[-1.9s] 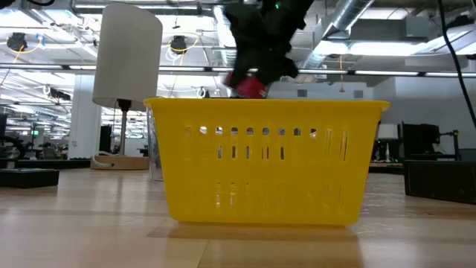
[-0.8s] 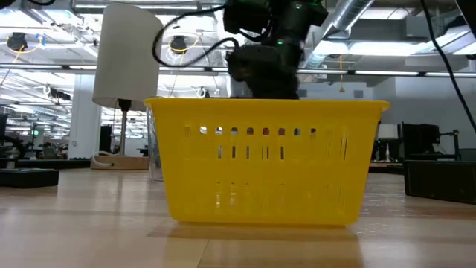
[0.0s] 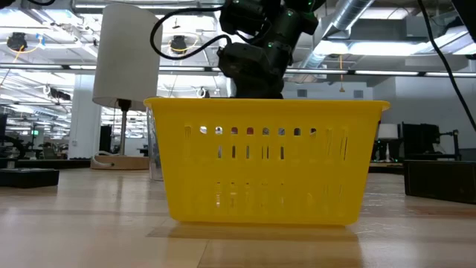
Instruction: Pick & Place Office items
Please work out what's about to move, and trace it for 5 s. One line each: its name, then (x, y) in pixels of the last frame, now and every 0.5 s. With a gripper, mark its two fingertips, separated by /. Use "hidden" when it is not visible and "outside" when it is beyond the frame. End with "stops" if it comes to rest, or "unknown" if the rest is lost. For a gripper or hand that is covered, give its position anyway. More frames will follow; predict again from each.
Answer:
small red box: (251, 134) (248, 140) (248, 145) hidden hidden hidden hidden hidden hidden hidden hidden
robot's right gripper: (235, 125)/(243, 131) (242, 142)/(249, 146) (243, 140)/(250, 144) (252, 147)/(258, 150) (251, 147)/(260, 149) (231, 117)/(242, 120) (256, 112)/(269, 111) (294, 107)/(297, 108) (298, 137)/(294, 139) (291, 145)/(288, 147) (289, 147)/(287, 149)

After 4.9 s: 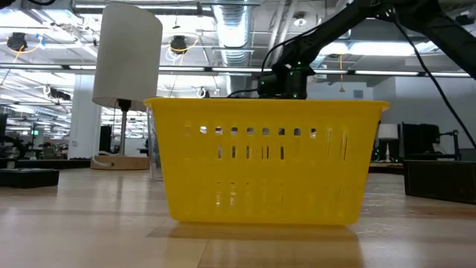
robot's right gripper: (289, 147)/(287, 149) (296, 158)/(293, 160) (296, 158)/(293, 159) (296, 155)/(293, 157) (293, 156)/(291, 156) (291, 158)/(289, 160) (292, 169)/(290, 169) (292, 172)/(292, 170) (316, 165)/(316, 164) (313, 108)/(316, 111) (269, 27)/(269, 41)

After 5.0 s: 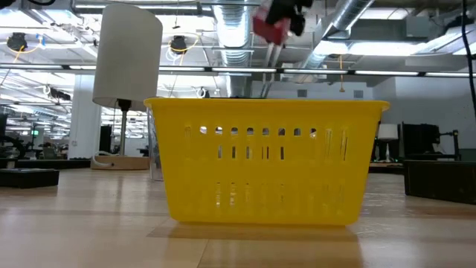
small red box: (271, 25) (238, 77) (240, 98) (242, 120) (244, 138) (244, 142) (245, 148) stops
robot's right gripper: (269, 27)/(269, 41) (236, 74)/(238, 86) (221, 111)/(224, 121) (234, 126)/(237, 134) (240, 138)/(243, 145) (249, 145)/(253, 148) (250, 145)/(254, 148) (245, 137)/(250, 142) (237, 124)/(243, 130) (240, 63)/(246, 71) (280, 27)/(285, 38)

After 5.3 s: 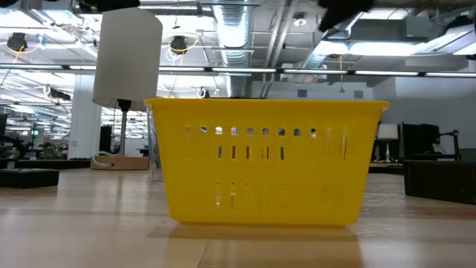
robot's left gripper: (140, 2)/outside outside outside (193, 25)/(200, 33) (204, 28)/(211, 35) (199, 70)/(201, 77) (186, 94)/(176, 99) (184, 100)/(171, 100) (201, 106)/(187, 108) (191, 134)/(170, 135) (196, 144)/(177, 147)
robot's right gripper: (320, 8)/(320, 30) outside outside outside outside outside outside outside outside outside outside

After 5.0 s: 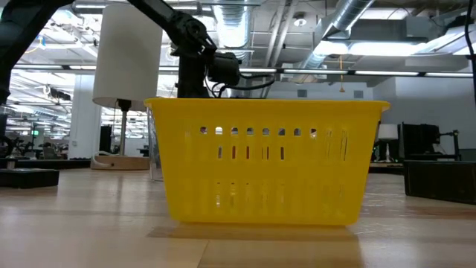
small teal box: hidden hidden hidden hidden hidden (204, 88) (210, 62) hidden hidden hidden hidden
robot's left gripper: (196, 144)/(177, 147) (196, 154)/(177, 158) (196, 158)/(181, 162) (191, 168)/(180, 171) (198, 146)/(191, 150) (213, 79)/(207, 82) (216, 86)/(211, 83) (204, 137)/(200, 137) (207, 146)/(204, 146) (216, 136)/(210, 135) (181, 52)/(166, 36)

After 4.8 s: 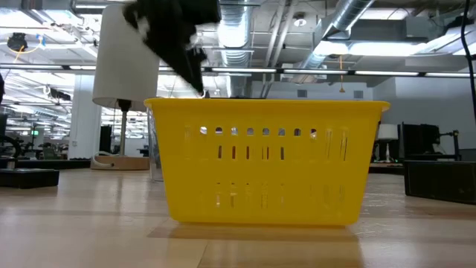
small teal box: hidden hidden hidden hidden hidden hidden hidden (48, 37) (162, 73) (230, 95) hidden
robot's left gripper: (201, 96)/(190, 89) (123, 16)/outside outside outside outside outside outside (118, 5)/outside (260, 65)/(261, 55) (220, 117)/(217, 114) (204, 143)/(202, 141)

